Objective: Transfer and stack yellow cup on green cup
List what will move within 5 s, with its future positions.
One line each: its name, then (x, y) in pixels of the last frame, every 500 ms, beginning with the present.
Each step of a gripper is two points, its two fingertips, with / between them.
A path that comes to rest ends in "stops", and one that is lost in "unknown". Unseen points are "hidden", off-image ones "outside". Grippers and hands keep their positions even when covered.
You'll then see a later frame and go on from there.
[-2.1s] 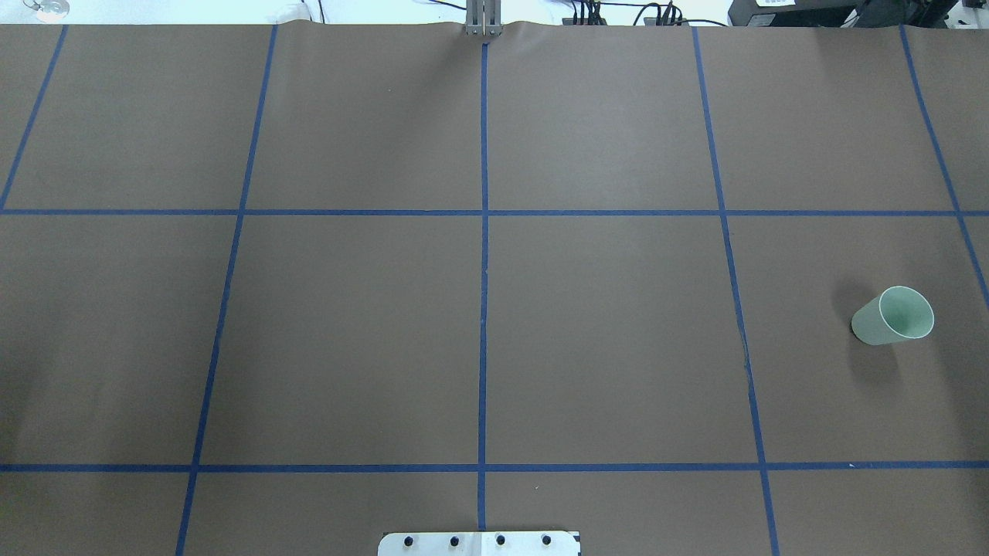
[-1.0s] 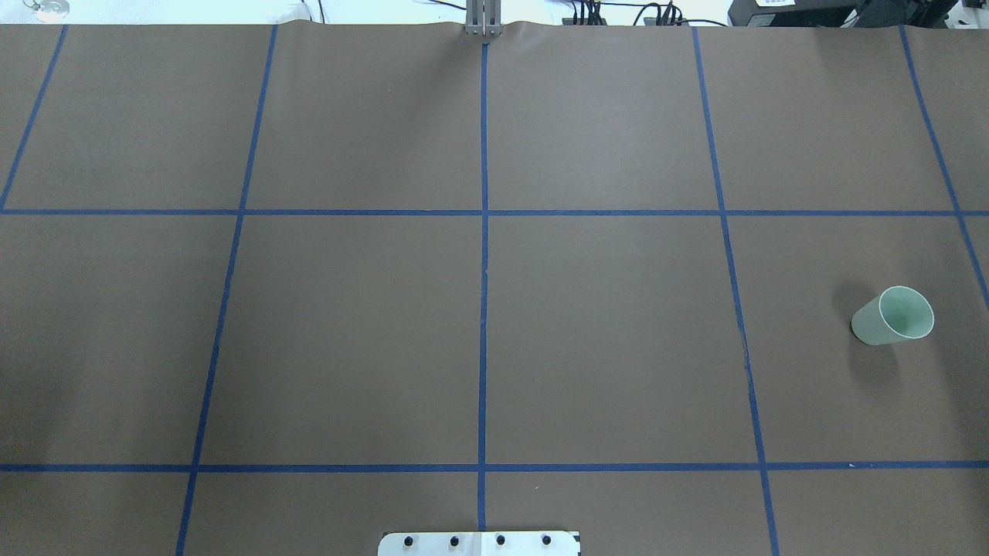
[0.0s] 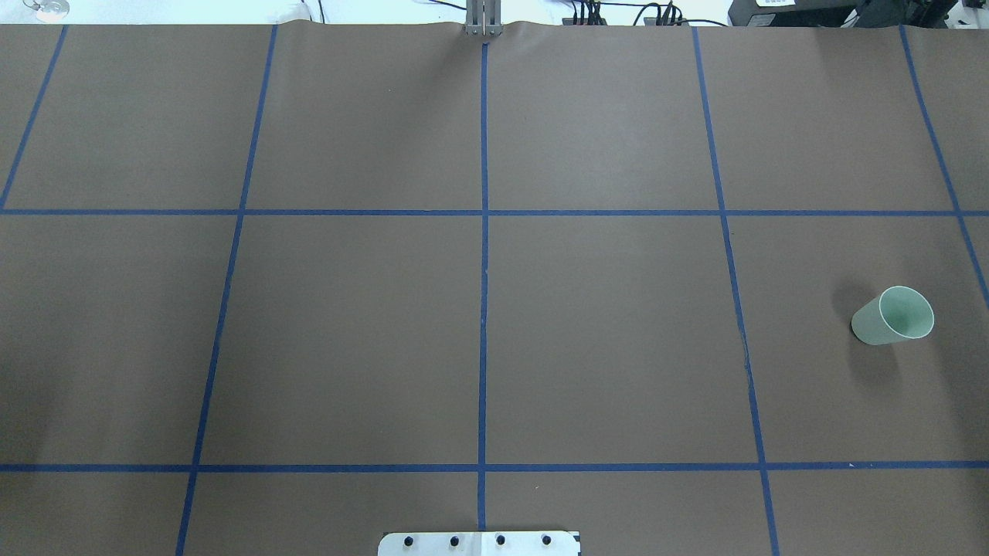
yellow cup: hidden hidden hidden hidden hidden hidden (37, 194) (128, 199) (218, 205) (296, 211) (347, 223)
robot's left gripper: outside outside outside outside outside outside (36, 178)/(60, 213) (170, 200)/(174, 244) (241, 188)/(243, 234) (307, 194)/(309, 241) (356, 205)/(361, 253)
robot's right gripper: outside outside outside outside outside outside outside outside outside (799, 128)/(846, 128) (600, 166)/(658, 172)

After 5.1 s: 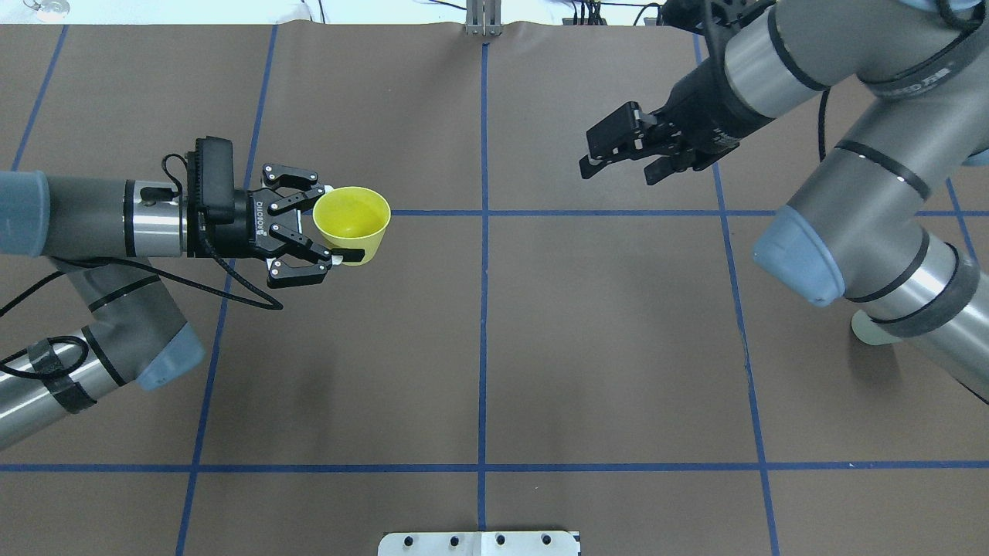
yellow cup: (352, 224) (383, 249) (408, 269) (424, 267) (425, 267) (424, 268) (423, 269) (423, 268) (425, 265) (440, 269) (487, 245)
robot's left gripper: (359, 208)/(364, 256) (385, 232)/(393, 280) (412, 250)/(423, 298) (427, 248)/(439, 297) (427, 248)/(440, 297) (426, 249)/(439, 298) (425, 249)/(437, 298) (426, 249)/(438, 297) (423, 243)/(438, 298) (415, 241)/(432, 306) (410, 237)/(428, 301)
robot's right gripper: (585, 172)/(644, 178) (486, 214)/(554, 218) (418, 221)/(491, 227) (405, 239)/(476, 242) (421, 246)/(490, 248) (421, 261)/(490, 261) (427, 266)/(491, 264) (435, 267)/(473, 266) (447, 266)/(451, 266) (462, 271)/(466, 271) (505, 252)/(508, 252)

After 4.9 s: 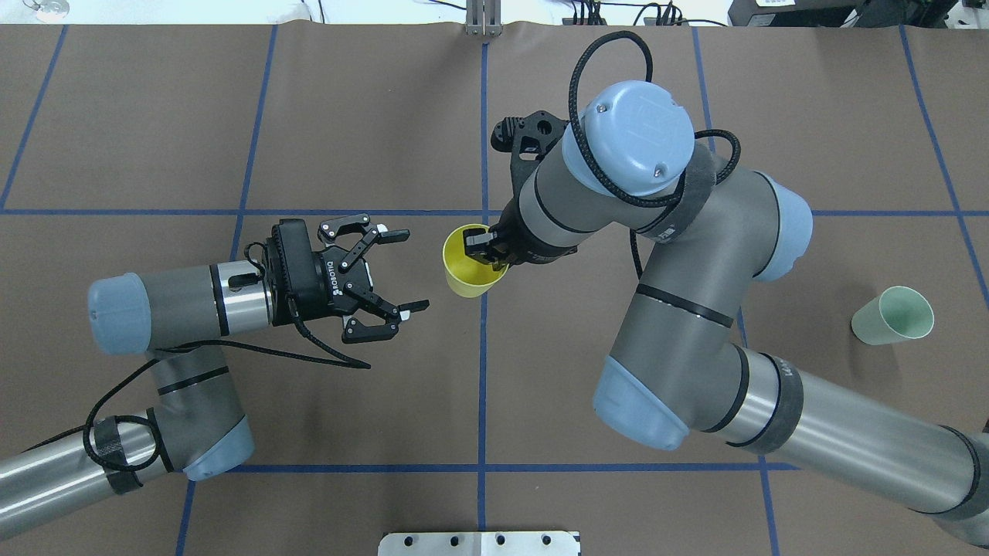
yellow cup: (474, 259) (550, 182) (628, 134) (658, 124) (700, 120) (765, 124) (830, 128) (893, 183) (946, 245) (940, 278) (935, 296)
robot's left gripper: (411, 238)/(428, 303) (396, 209)/(423, 270) (336, 170)/(370, 224) (230, 131)/(270, 178) (107, 112)/(155, 153) outside outside outside outside outside outside
robot's right gripper: (496, 262)/(499, 262) (575, 182)/(578, 183) (648, 142)/(652, 142) (680, 131)/(683, 131) (709, 121)/(712, 120) (771, 117)/(774, 116) (844, 128)/(847, 127) (923, 175)/(925, 175) (975, 250)/(978, 249) (964, 284)/(967, 284) (952, 298)/(955, 298)

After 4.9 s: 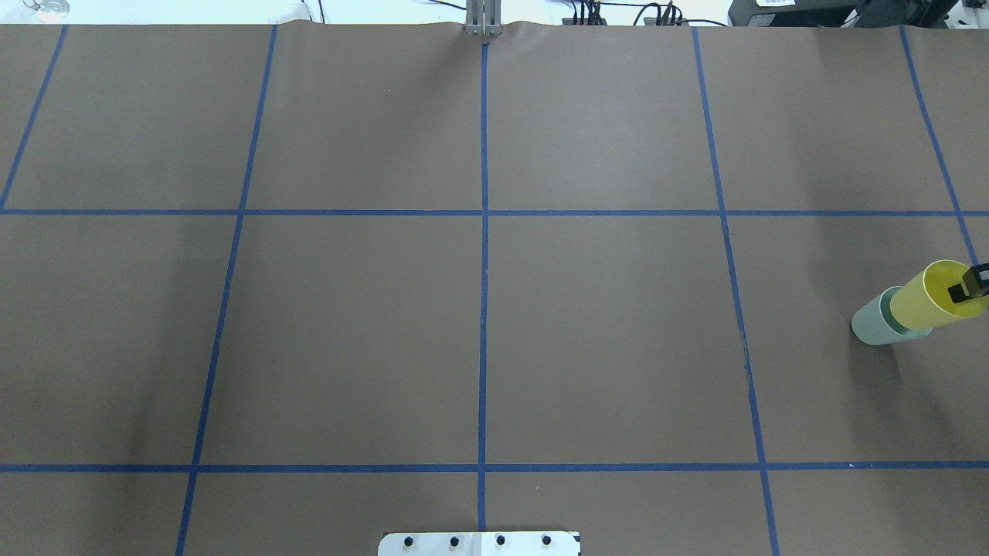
yellow cup: (935, 295) (934, 299) (931, 298) (911, 308) (904, 312) stops
robot's right gripper: (952, 297)/(955, 296) (953, 301)/(956, 301) (949, 299)/(952, 299) (944, 297)/(949, 296) (921, 288)/(958, 283) (966, 262)/outside outside outside outside stops

